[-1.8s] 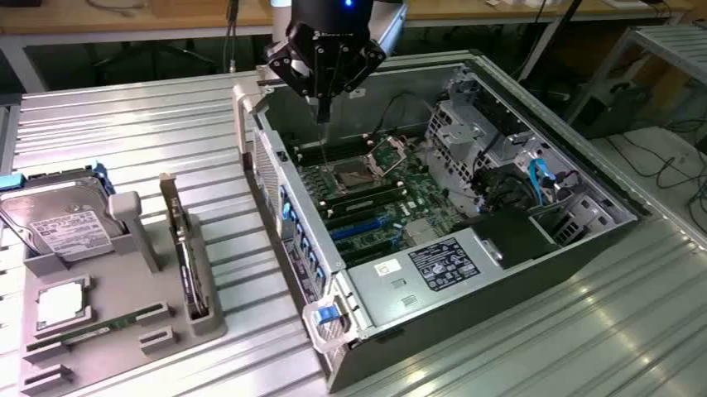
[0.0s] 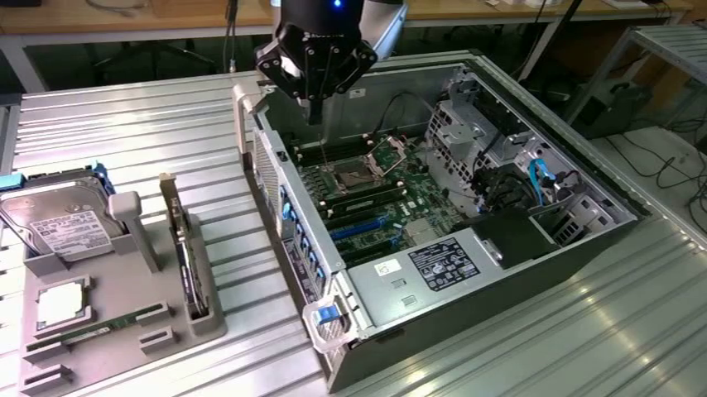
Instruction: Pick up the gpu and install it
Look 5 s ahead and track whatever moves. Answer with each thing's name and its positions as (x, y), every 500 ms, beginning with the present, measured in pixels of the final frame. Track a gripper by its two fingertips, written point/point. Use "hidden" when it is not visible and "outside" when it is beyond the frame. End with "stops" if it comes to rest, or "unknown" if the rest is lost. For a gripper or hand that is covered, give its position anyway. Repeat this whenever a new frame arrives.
gripper: (314, 120)/(313, 120) (312, 120)/(311, 120) (310, 121)/(310, 121) (301, 125)/(301, 125) (296, 127)/(296, 127) (295, 128)/(295, 128) (294, 129)/(293, 129) (292, 130)/(292, 130) (290, 131)/(290, 131) (287, 132)/(286, 132) (283, 133)/(283, 133)

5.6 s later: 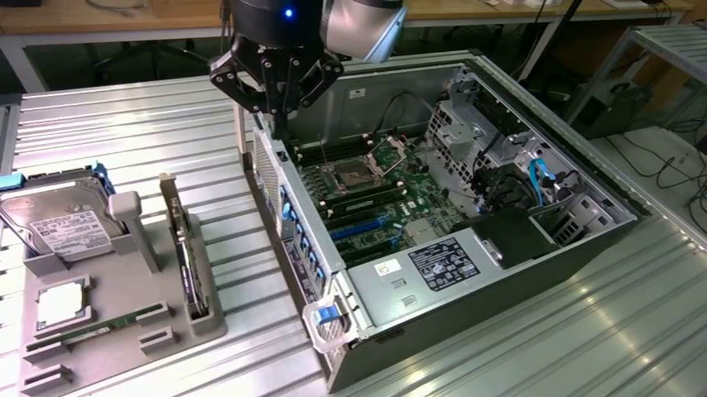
gripper: (279, 135)/(279, 135) (274, 137)/(274, 137) (271, 140)/(270, 140) (268, 144)/(267, 144) (265, 148)/(264, 148) (262, 151)/(261, 151) (259, 154)/(258, 154) (256, 157)/(255, 157) (253, 161)/(252, 161) (250, 165)/(249, 165) (247, 168)/(246, 168)

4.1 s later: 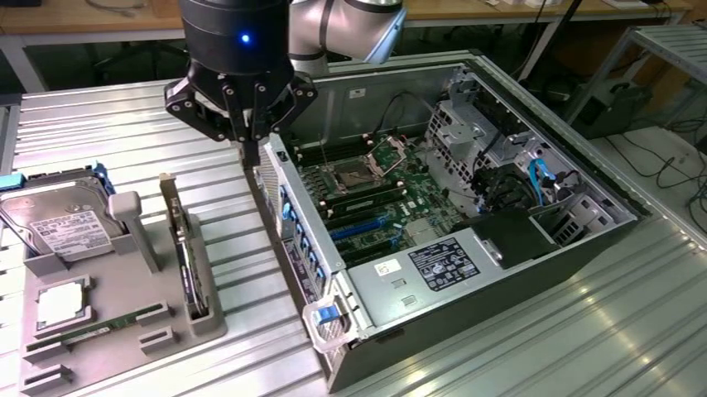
gripper: (252, 162)/(251, 162) (249, 165)/(249, 165) (246, 169)/(246, 169) (243, 173)/(242, 173) (239, 178)/(238, 178) (228, 181)/(228, 181) (216, 181)/(215, 181) (201, 184)/(200, 184) (183, 188)/(183, 188) (169, 191)/(168, 191) (159, 193)/(158, 193)

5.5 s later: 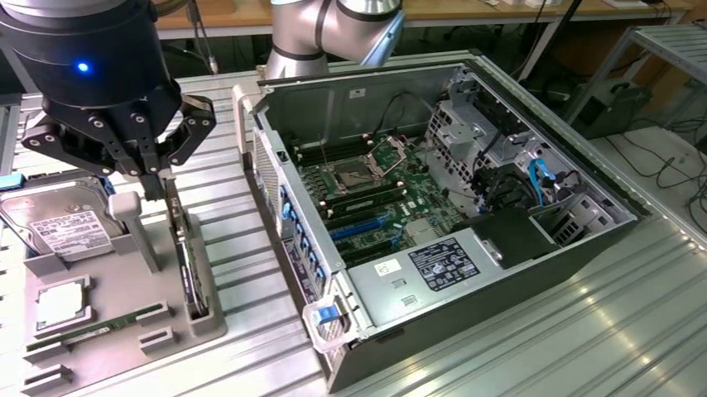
gripper: (159, 193)/(158, 193) (159, 193)/(158, 193) (164, 193)/(153, 195) (182, 188)/(133, 197) (190, 185)/(123, 196) (190, 186)/(123, 197) (190, 187)/(124, 199) (191, 189)/(125, 201) (191, 191)/(126, 203) stops

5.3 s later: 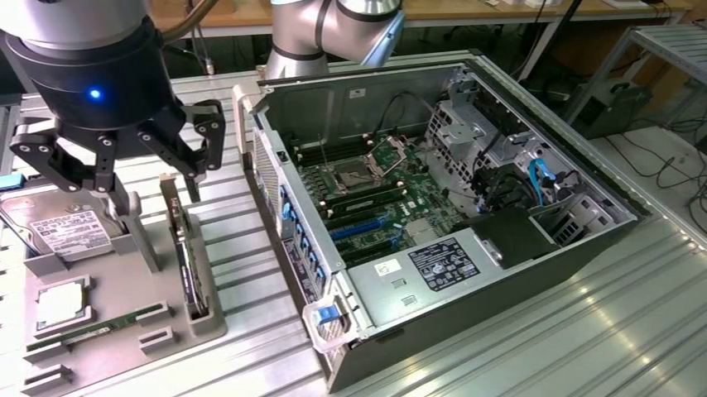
gripper: (193, 197)/(129, 208) (193, 198)/(130, 210) (194, 200)/(131, 211) (194, 201)/(131, 213) (195, 203)/(132, 215) (195, 205)/(133, 216) (196, 206)/(134, 218) (196, 208)/(135, 219) (196, 210)/(136, 221) (197, 212)/(137, 224) (198, 215)/(139, 227)

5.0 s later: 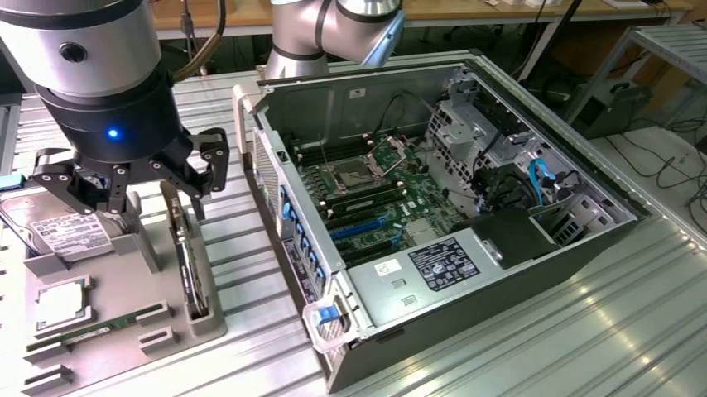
gripper: (198, 215)/(139, 227) (200, 218)/(141, 229) (201, 220)/(143, 232) (202, 223)/(145, 235) (203, 226)/(146, 238) (203, 228)/(147, 240) (204, 230)/(148, 242) (205, 232)/(149, 244) (205, 234)/(150, 246) stops

